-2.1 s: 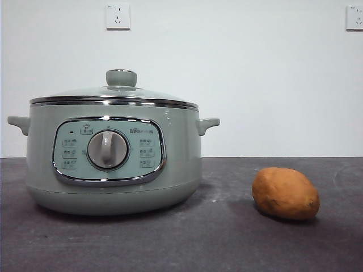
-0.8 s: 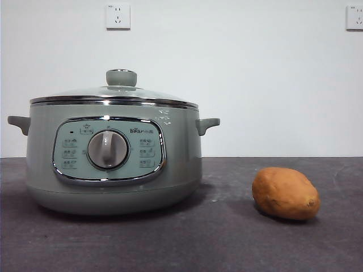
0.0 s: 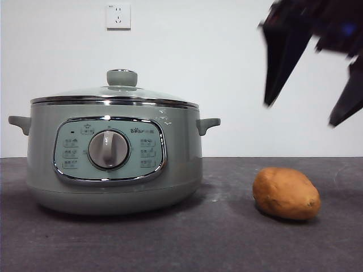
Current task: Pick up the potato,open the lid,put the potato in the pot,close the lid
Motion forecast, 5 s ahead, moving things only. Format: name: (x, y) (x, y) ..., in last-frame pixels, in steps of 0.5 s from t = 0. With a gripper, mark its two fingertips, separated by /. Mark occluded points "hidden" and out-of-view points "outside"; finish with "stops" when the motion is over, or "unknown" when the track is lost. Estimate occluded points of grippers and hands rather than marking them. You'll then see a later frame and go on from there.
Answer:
orange-brown potato: (286, 193) (286, 193) (295, 185) (318, 115) (323, 112) (323, 111) (301, 89) (232, 78) (140, 109) hidden hidden
left gripper: outside outside outside (76, 34)/(106, 7) (108, 65)/(139, 51) (107, 84)/(138, 79) (107, 82)/(137, 78) outside outside outside outside
right gripper: (267, 106)/(332, 125) (247, 181)/(309, 185) (265, 180)/(312, 176) (286, 109)/(339, 108) (292, 106)/(344, 104) (291, 106)/(344, 104) (273, 82)/(323, 82) (210, 70)/(254, 72) (123, 104)/(158, 105) (103, 139)/(140, 142) (128, 46)/(169, 61)

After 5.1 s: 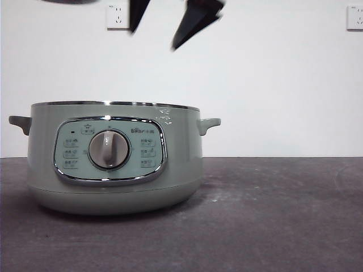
glass pot lid with knob: hidden (94, 47) (114, 86) (119, 92) stops
left gripper: outside (89, 24)/(121, 27) (108, 74)/(138, 73) (112, 84)/(142, 82) (113, 86)/(142, 83) (111, 87)/(152, 78) outside outside outside outside outside

